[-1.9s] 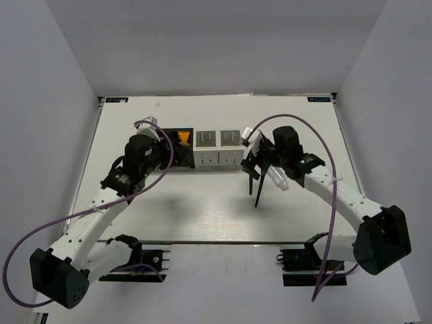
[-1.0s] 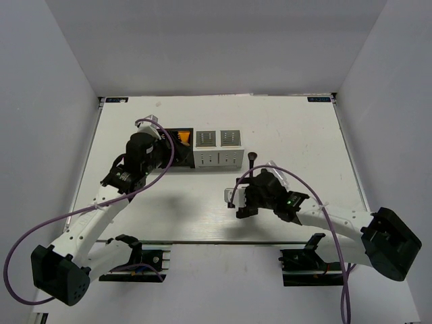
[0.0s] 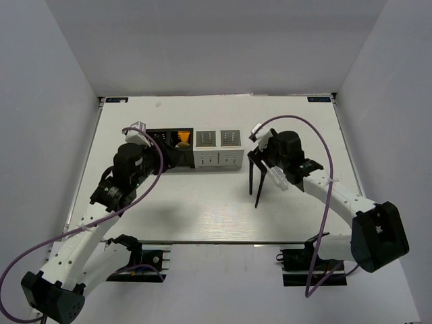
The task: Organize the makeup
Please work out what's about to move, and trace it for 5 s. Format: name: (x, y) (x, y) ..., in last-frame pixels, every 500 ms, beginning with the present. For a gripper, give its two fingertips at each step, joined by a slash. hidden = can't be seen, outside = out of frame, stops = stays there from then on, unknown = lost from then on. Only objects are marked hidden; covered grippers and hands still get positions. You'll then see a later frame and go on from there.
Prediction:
clear plastic bottle: (277, 177) (277, 177) (277, 177) (277, 176) (277, 176) (277, 176) (277, 176) (268, 147) (236, 120) (214, 129) (210, 136)
robot's left gripper: (168, 156)/(181, 152) (165, 165)/(178, 160) (165, 169)/(178, 164) (165, 170)/(179, 164) (165, 170)/(179, 164) (166, 170)/(179, 165) (166, 170)/(179, 165) (166, 171)/(179, 165) (162, 170)/(175, 165) (152, 175)/(165, 169) (148, 181)/(161, 174)
robot's right gripper: (255, 158)/(268, 144) (267, 162)/(281, 156) (269, 167)/(283, 162) (272, 169)/(285, 164) (274, 182)/(287, 176) (276, 181)/(287, 176) (276, 184)/(284, 179) (275, 149)/(282, 142) (243, 128)/(245, 116) (225, 132)/(222, 121) (222, 133)/(217, 123)

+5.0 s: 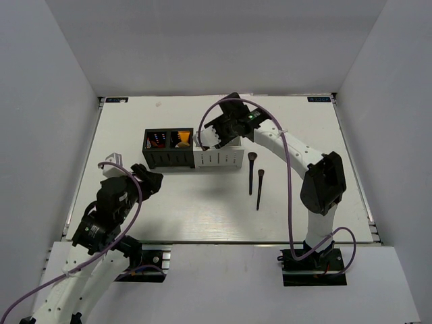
robot's left gripper: (148, 181)/(161, 174) (146, 183)/(159, 176) (143, 185)/(156, 178) (143, 186)/(156, 178) (148, 175)/(162, 168) (142, 150)/(155, 142) (109, 143)/(117, 130) (100, 151)/(113, 143) (109, 165)/(123, 162) (119, 168)/(132, 171) (115, 168)/(127, 172)
robot's right gripper: (222, 133)/(217, 123) (223, 131)/(216, 122) (219, 134)/(211, 126) (220, 135)/(209, 123) (216, 121)/(214, 110) (250, 144)/(253, 138) (258, 145)/(262, 139) (265, 144)/(269, 139) (268, 146)/(272, 142) (272, 145)/(277, 141) (276, 148)/(281, 145)

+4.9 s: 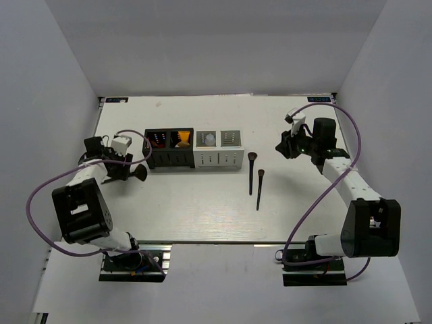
black fan brush: (125, 175) (125, 175) (125, 175) (125, 175) (127, 176) (123, 180) (117, 140) (163, 117) (217, 114) (240, 114) (240, 122)
robot's left gripper: (116, 170)/(128, 174) (116, 167)/(128, 172) (119, 171)/(130, 176) (119, 170)/(129, 175) (124, 172)/(129, 174) (123, 177)/(124, 178) (112, 137)/(114, 137) (161, 115)/(163, 116) (220, 114)/(221, 115) (240, 111)/(241, 112) (239, 120)/(240, 121)

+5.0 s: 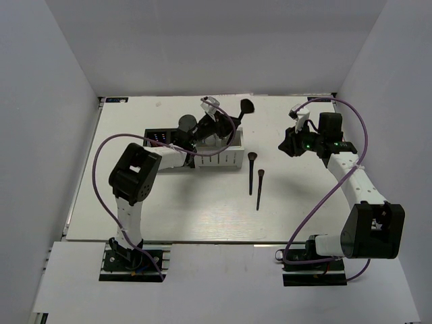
black fan brush: (240, 122) (237, 128) (236, 133) stops
slim black makeup brush: (260, 190) (260, 190) (260, 190) (260, 190) (260, 190) (260, 190) (261, 190) (265, 188) (268, 178) (252, 135) (224, 120)
robot's left gripper: (239, 120)/(240, 121) (235, 128)/(237, 129) (235, 129)/(237, 131) (232, 110)/(239, 117) (184, 142)/(195, 144) (161, 171)/(172, 167) (159, 179)/(169, 174) (159, 181)/(169, 176) (162, 179)/(173, 174) (166, 175)/(176, 171) (168, 175)/(177, 171)
robot's right gripper: (279, 147)/(283, 143) (279, 147)/(283, 143) (279, 147)/(283, 144) (274, 153)/(282, 146) (262, 174)/(270, 168) (262, 179)/(272, 176) (260, 181)/(268, 180) (263, 178)/(267, 178) (265, 171)/(268, 171) (244, 119)/(245, 118) (218, 107)/(219, 106)

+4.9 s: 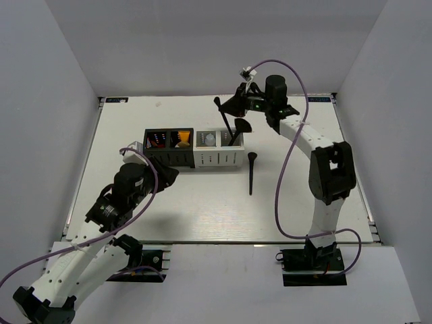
slim black makeup brush: (224, 117) (225, 134) (224, 140) (224, 140) (224, 140) (224, 140) (224, 140) (224, 140) (224, 140) (224, 140) (223, 144)
round-headed black powder brush: (251, 173) (251, 173) (251, 173) (251, 173) (251, 173) (252, 173) (255, 171) (265, 167) (250, 138) (225, 113) (224, 132)
robot's left gripper: (168, 175)/(177, 171) (171, 174)/(180, 170) (188, 160)/(200, 159) (206, 159)/(213, 159) (186, 159)/(201, 160) (170, 168)/(187, 165) (164, 172)/(181, 168) (162, 171)/(179, 167) (161, 168)/(179, 165) stops
robot's right gripper: (219, 108)/(220, 107) (221, 127)/(222, 126) (225, 123)/(228, 116) (253, 121)/(253, 121) (255, 162)/(264, 162) (249, 162)/(258, 162) (254, 162)/(258, 162) (264, 166)/(266, 166) (239, 118)/(240, 116) (218, 98)/(219, 97) (221, 123)/(221, 123)

